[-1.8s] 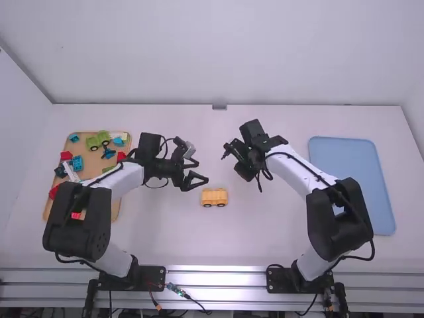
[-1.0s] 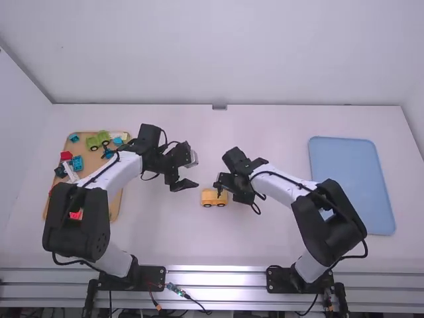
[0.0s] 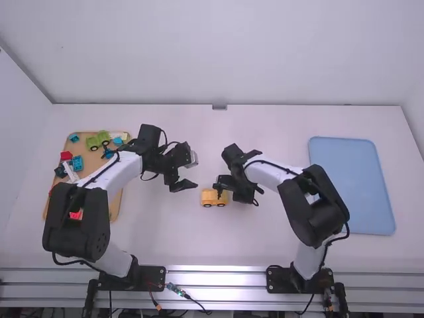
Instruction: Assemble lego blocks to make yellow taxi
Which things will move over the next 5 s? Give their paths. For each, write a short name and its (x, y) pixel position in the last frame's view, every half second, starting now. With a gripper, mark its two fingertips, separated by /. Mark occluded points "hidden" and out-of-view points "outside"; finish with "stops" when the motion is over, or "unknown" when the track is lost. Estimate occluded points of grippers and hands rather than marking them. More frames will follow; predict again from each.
yellow lego roof block: hidden (248, 197) (248, 197) (248, 197) (248, 197) (248, 197) (248, 197) (248, 197) (248, 196) (248, 196) (241, 191)
robot's left gripper: (193, 160)/(196, 185) (192, 162)/(195, 187) (191, 167)/(194, 192) (201, 180)/(199, 207) (206, 182)/(207, 209) (207, 182)/(210, 207) (208, 182)/(210, 207) (208, 183)/(210, 207) (208, 183)/(210, 207) (209, 183)/(211, 207) (208, 186)/(210, 210)
robot's right gripper: (244, 199)/(244, 193) (244, 206)/(247, 183) (240, 199)/(244, 174) (242, 196)/(247, 171) (244, 203)/(248, 177) (245, 208)/(248, 183) (243, 207)/(246, 185) (246, 201)/(248, 190) (244, 202)/(246, 190) (246, 198)/(247, 193) (239, 194)/(239, 188)

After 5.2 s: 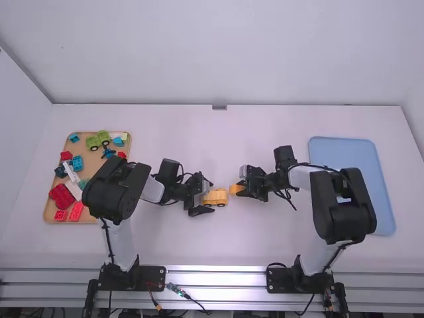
yellow lego roof block: (238, 189) (227, 192) (219, 192) (218, 193) (215, 195) (215, 195) (215, 195) (213, 195) (211, 196) stops
robot's right gripper: (237, 192)/(237, 186) (225, 196)/(224, 190) (215, 195)/(214, 189) (215, 197)/(215, 190) (214, 198)/(214, 191) (214, 197)/(214, 191) (214, 198)/(214, 191) (212, 197)/(212, 191) (210, 200)/(210, 193) (207, 197)/(207, 191) (207, 197)/(207, 191)

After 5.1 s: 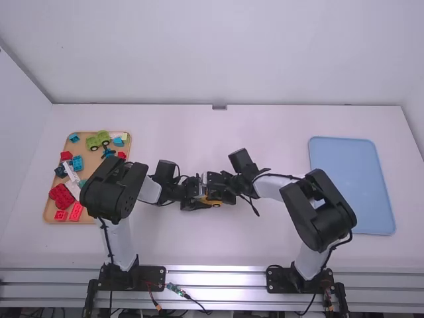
yellow lego car base with wheels: (210, 199) (210, 199) (211, 200) (211, 200) (212, 200) (212, 201) (211, 201) (211, 201) (210, 200) (211, 199) (255, 176)
yellow lego roof block: (209, 195) (209, 195) (209, 196) (210, 196) (210, 196) (211, 196) (211, 197) (210, 197) (210, 197) (210, 195) (254, 172)
robot's left gripper: (211, 191)/(211, 205) (211, 191)/(211, 205) (212, 192)/(212, 206) (212, 192)/(212, 206) (212, 193)/(212, 207) (212, 190)/(211, 212) (208, 188)/(209, 212) (190, 171)/(194, 196) (176, 165)/(183, 189) stops
robot's right gripper: (207, 197)/(207, 191) (207, 197)/(207, 191) (207, 200)/(208, 191) (208, 200)/(208, 190) (210, 200)/(210, 191) (225, 194)/(226, 185) (229, 203)/(231, 177) (217, 208)/(219, 182) (206, 210)/(209, 186) (205, 204)/(207, 191) (247, 176)/(255, 165)

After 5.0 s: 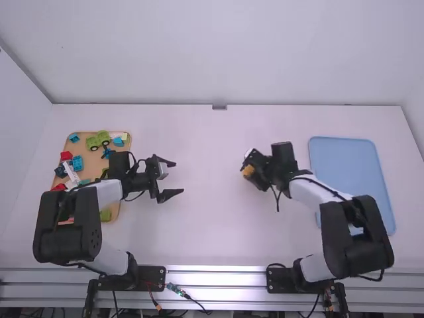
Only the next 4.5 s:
yellow lego car base with wheels: (255, 176) (322, 168) (333, 178) (332, 187) hidden hidden hidden hidden hidden (332, 187)
yellow lego roof block: (254, 172) (323, 166) (334, 175) (335, 183) hidden hidden hidden hidden hidden (335, 183)
robot's left gripper: (176, 165)/(183, 189) (176, 158)/(183, 183) (176, 158)/(184, 183) (176, 158)/(184, 182) (183, 156)/(197, 175) (165, 153)/(187, 166) (144, 152)/(170, 163) (127, 164)/(147, 166) (136, 186)/(145, 187) (136, 182)/(138, 182)
robot's right gripper: (247, 176)/(255, 165) (313, 163)/(328, 161) (325, 172)/(340, 174) (323, 174)/(350, 180) (314, 167)/(342, 170) (280, 160)/(309, 155) (262, 158)/(290, 150) (292, 155)/(313, 154) (300, 175)/(309, 175) (300, 188)/(301, 188)

